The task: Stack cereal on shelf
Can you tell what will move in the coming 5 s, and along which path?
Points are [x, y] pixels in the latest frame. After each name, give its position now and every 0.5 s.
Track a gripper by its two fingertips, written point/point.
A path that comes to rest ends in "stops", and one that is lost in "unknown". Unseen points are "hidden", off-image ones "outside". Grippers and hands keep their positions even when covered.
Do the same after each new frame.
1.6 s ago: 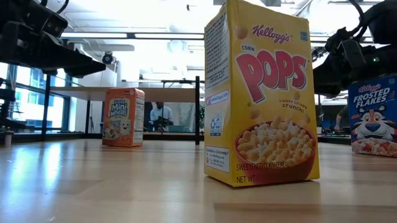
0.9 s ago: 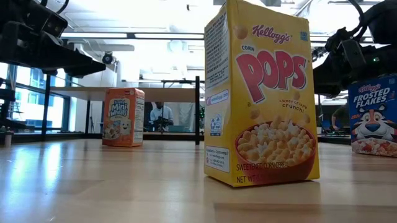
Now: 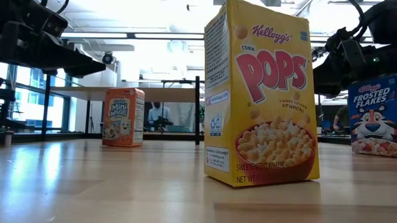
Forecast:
robot's right gripper: [293, 81]/[292, 89] [293, 81]/[292, 89] [288, 56]/[287, 67] [276, 31]/[281, 40] [257, 48]/[266, 52] [240, 67]/[249, 70] [244, 93]/[252, 93] [246, 109]/[253, 108] stops

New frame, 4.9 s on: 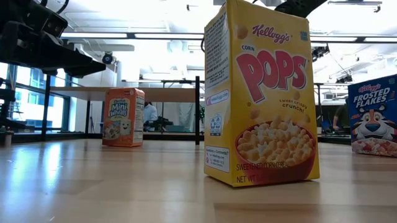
yellow Corn Pops cereal box: hidden hidden hidden [210, 32] [191, 28] [184, 53] [186, 68] [188, 71] [188, 71] [189, 67] [187, 71]
robot's right gripper: [249, 110]/[252, 109] [241, 85]/[245, 85] [230, 50]/[234, 50] [213, 21]/[217, 21] [196, 13]/[200, 14] [189, 46]/[192, 46] [196, 62]/[198, 62] [193, 65]/[195, 65] [193, 65]/[196, 65] [194, 58]/[198, 59] [193, 62]/[196, 63]

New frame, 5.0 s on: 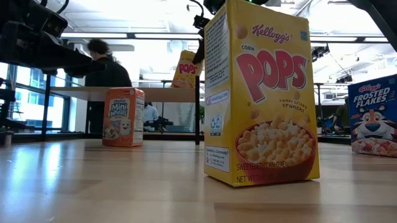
robot's right gripper: [193, 62]/[196, 63] [192, 62]/[196, 62] [192, 61]/[196, 61] [192, 64]/[196, 64] [200, 64]/[205, 65] [191, 68]/[196, 69] [191, 71]/[196, 72] [183, 65]/[187, 69] [175, 73]/[181, 75] [172, 78]/[178, 79] [171, 76]/[177, 77]

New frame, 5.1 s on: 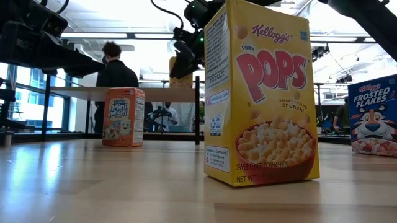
robot's right gripper: [170, 76]/[177, 77] [167, 77]/[174, 78] [163, 80]/[171, 81] [163, 74]/[170, 75] [174, 66]/[180, 68] [195, 50]/[199, 54] [242, 29]/[244, 37] [280, 29]/[278, 39] [301, 35]/[295, 46] [304, 45]/[298, 57] [302, 59]/[298, 69]

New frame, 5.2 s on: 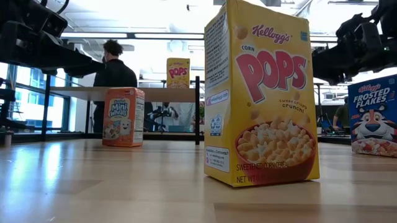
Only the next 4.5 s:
robot's left gripper: [105, 68]/[91, 63] [105, 68]/[91, 63] [105, 68]/[91, 63] [105, 68]/[91, 63] [106, 65]/[94, 58] [107, 38]/[96, 29] [115, 33]/[107, 27] [128, 49]/[121, 47] [137, 77]/[130, 79] [138, 93]/[132, 97]

